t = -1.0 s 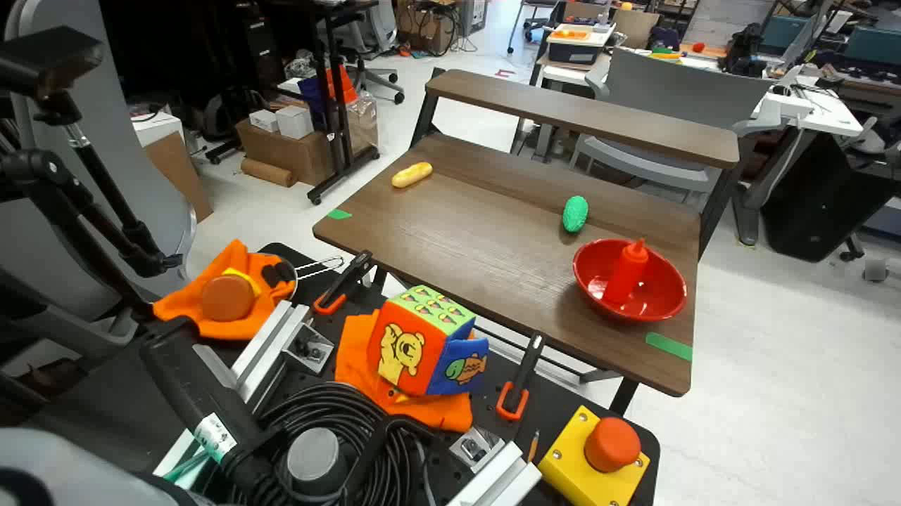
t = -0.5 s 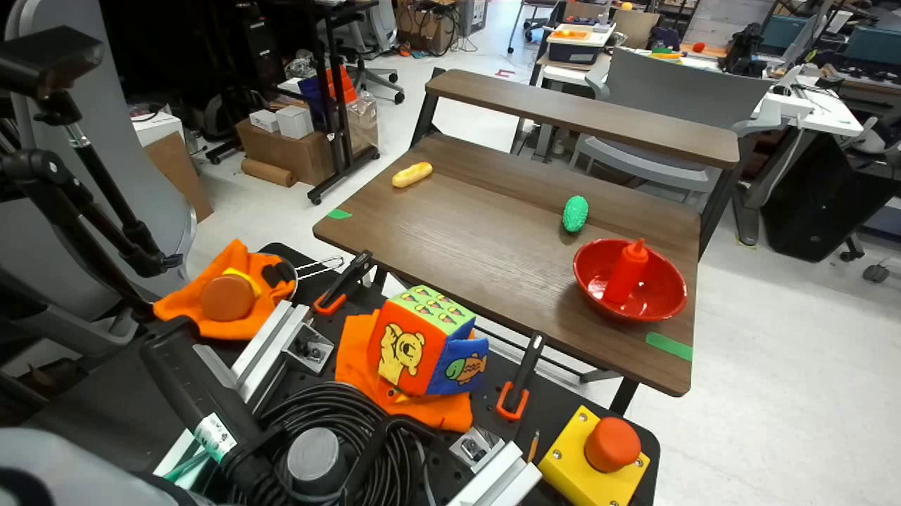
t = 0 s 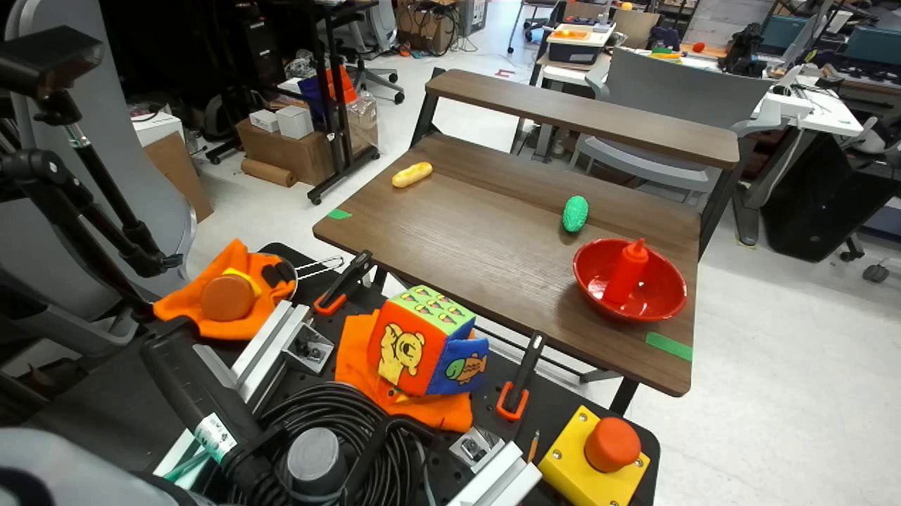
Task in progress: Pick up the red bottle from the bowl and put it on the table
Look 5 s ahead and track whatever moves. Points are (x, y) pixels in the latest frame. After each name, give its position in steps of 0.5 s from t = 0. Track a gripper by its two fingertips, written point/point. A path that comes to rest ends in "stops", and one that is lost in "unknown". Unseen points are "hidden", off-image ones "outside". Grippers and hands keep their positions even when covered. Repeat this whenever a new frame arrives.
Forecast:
red squeeze bottle: (625, 274) (625, 274) (625, 274) (625, 274) (625, 274) (626, 274) (630, 276) (634, 278) (620, 261) (590, 230) (560, 198)
gripper: outside outside (741, 135)/(646, 129) (709, 203)/(633, 193) (698, 231)/(626, 221) (680, 251)/(612, 240) (660, 261)/(599, 251) (648, 270)/(618, 267) (655, 266)/(632, 265) (632, 199)/(610, 200) (575, 185)/(554, 185)

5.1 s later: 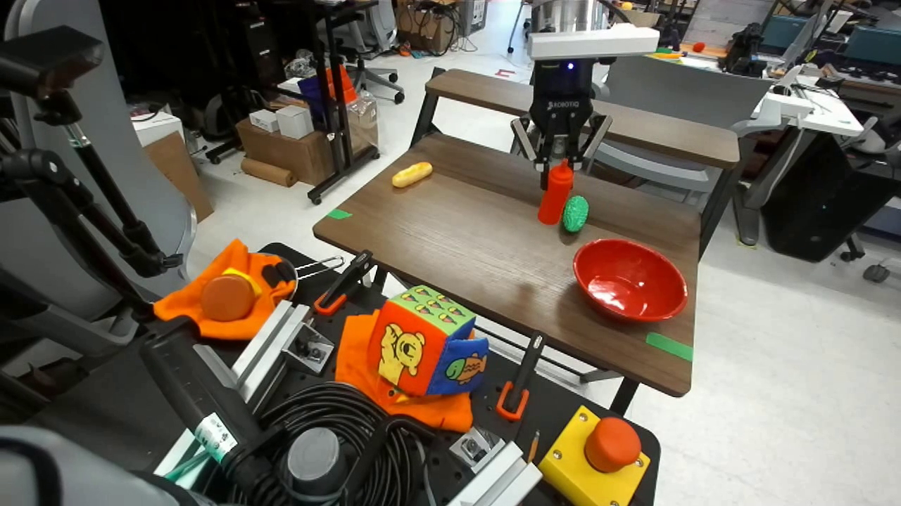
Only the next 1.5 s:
red squeeze bottle: (556, 194) (534, 225) (527, 239) (528, 245)
gripper: (568, 188)/(548, 189) (541, 217)/(523, 218) (538, 240)/(520, 240) (550, 231)/(510, 233)

